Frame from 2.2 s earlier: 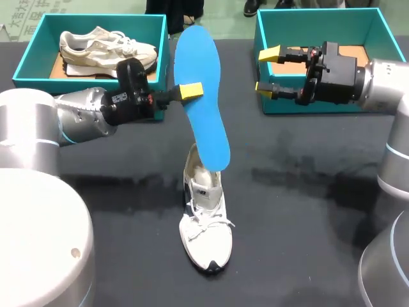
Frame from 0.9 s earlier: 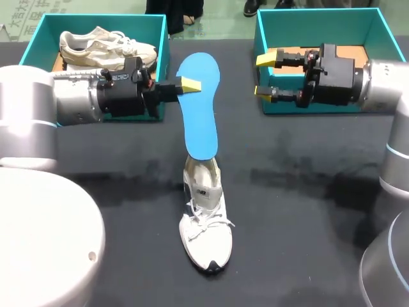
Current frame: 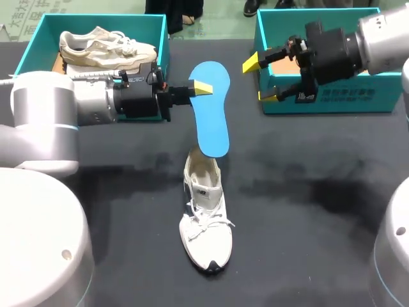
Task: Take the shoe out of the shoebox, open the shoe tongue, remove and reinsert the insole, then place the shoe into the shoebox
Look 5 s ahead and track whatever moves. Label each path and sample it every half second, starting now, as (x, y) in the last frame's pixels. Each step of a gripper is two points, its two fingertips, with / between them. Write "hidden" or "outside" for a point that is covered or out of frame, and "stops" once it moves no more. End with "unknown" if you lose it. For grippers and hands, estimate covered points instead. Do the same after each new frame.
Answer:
robot's right gripper: (243, 68)/(258, 93) (228, 63)/(255, 85) (209, 66)/(246, 79) (183, 74)/(226, 81) (168, 79)/(214, 82) (163, 78)/(210, 80) (186, 74)/(232, 84) (218, 78)/(260, 92) (236, 85)/(271, 106) (241, 85)/(265, 111) (246, 85)/(259, 113)

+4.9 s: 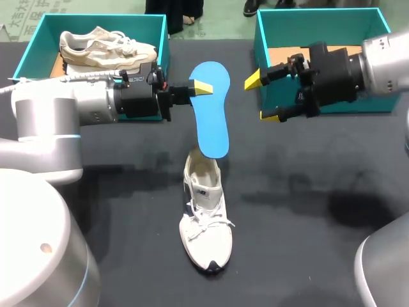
blue and black insole: (211, 107) (207, 101) (196, 79) (195, 64) (194, 58) (191, 58) (188, 67) (192, 71) (197, 75) (202, 76) (207, 78)
robot's left gripper: (213, 90)/(213, 88) (211, 86)/(211, 85) (199, 67)/(199, 66) (199, 62)/(198, 62) (197, 63)/(197, 64) (196, 63)/(196, 65) (188, 70)/(188, 73) (188, 75)/(187, 77) (199, 77)/(198, 79) (206, 78)/(205, 80) (211, 79)/(210, 81)
robot's right gripper: (246, 85)/(260, 113) (248, 85)/(255, 114) (246, 81)/(252, 110) (241, 74)/(246, 104) (240, 74)/(245, 103) (240, 74)/(246, 103) (240, 74)/(245, 103) (240, 74)/(246, 103) (238, 75)/(242, 103) (219, 79)/(223, 104) (208, 84)/(210, 95)

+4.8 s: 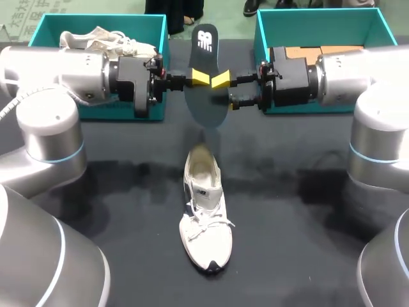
blue and black insole: (206, 78) (209, 77) (212, 76) (216, 75) (222, 74) (225, 79) (223, 86) (219, 95) (217, 96) (213, 109) (209, 111)
robot's left gripper: (209, 80)/(209, 81) (212, 78)/(212, 79) (212, 77)/(212, 78) (208, 74)/(207, 83) (172, 71)/(159, 100) (176, 77)/(155, 108) (170, 80)/(147, 113) (184, 117)/(168, 150) (171, 125)/(170, 157) (174, 139)/(167, 169) (178, 143)/(171, 170)
robot's right gripper: (212, 82)/(215, 98) (205, 86)/(207, 93) (206, 89)/(206, 91) (210, 87)/(210, 90) (219, 87)/(220, 89) (221, 89)/(222, 90) (221, 101)/(221, 102) (216, 114)/(217, 115) (215, 117)/(215, 117) (209, 128)/(209, 128) (204, 130)/(205, 130)

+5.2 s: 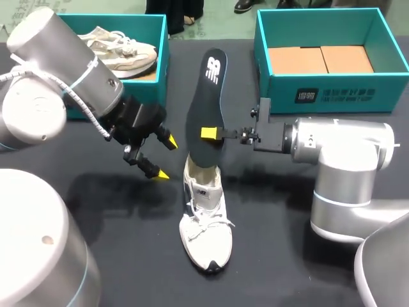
blue and black insole: (207, 112) (204, 114) (202, 115) (204, 116) (204, 117) (203, 125) (202, 134) (203, 144) (202, 151) stops
robot's left gripper: (174, 149)/(167, 176) (179, 153)/(171, 181) (180, 155)/(174, 182) stops
robot's right gripper: (202, 131)/(203, 131) (195, 134)/(195, 134) (197, 134)/(197, 134) (199, 136)/(199, 136) (199, 140)/(199, 139) (199, 143)/(199, 142) (197, 155)/(197, 154) (198, 165)/(198, 165) (197, 173)/(198, 172) (195, 173)/(196, 172) (194, 171)/(195, 169)

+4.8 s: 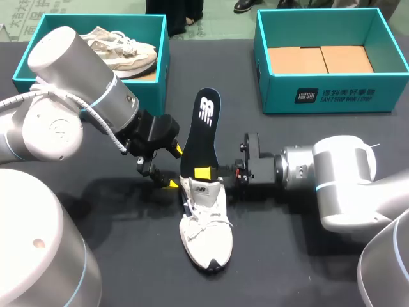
blue and black insole: (201, 150) (198, 146) (195, 143) (197, 145) (201, 155) (199, 153) (197, 151) (196, 150) (199, 153) (204, 165) (203, 168)
robot's right gripper: (195, 172)/(195, 171) (192, 168)/(193, 165) (191, 163)/(191, 161) (193, 164)/(193, 164) (196, 174)/(197, 173) (192, 170)/(192, 168) (191, 167)/(192, 164) (185, 158)/(186, 155) (188, 155)/(188, 154) (193, 171)/(194, 170) (191, 172)/(191, 170)

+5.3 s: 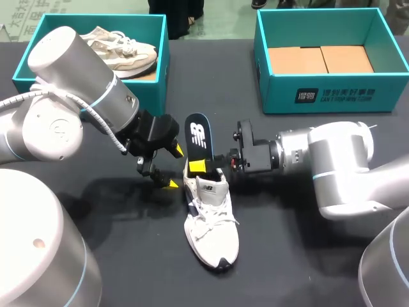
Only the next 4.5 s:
blue and black insole: (203, 169) (203, 169) (206, 180) (206, 183) (206, 184) (206, 187) (207, 195) (207, 198) (208, 202) (210, 208)
robot's right gripper: (190, 166)/(191, 163) (190, 158)/(191, 156) (193, 168)/(194, 168) (192, 173)/(192, 172) (191, 164)/(192, 162) (192, 158)/(193, 158) (193, 174)/(194, 173) (189, 167)/(190, 165) (191, 159)/(192, 159) (194, 173)/(194, 173)

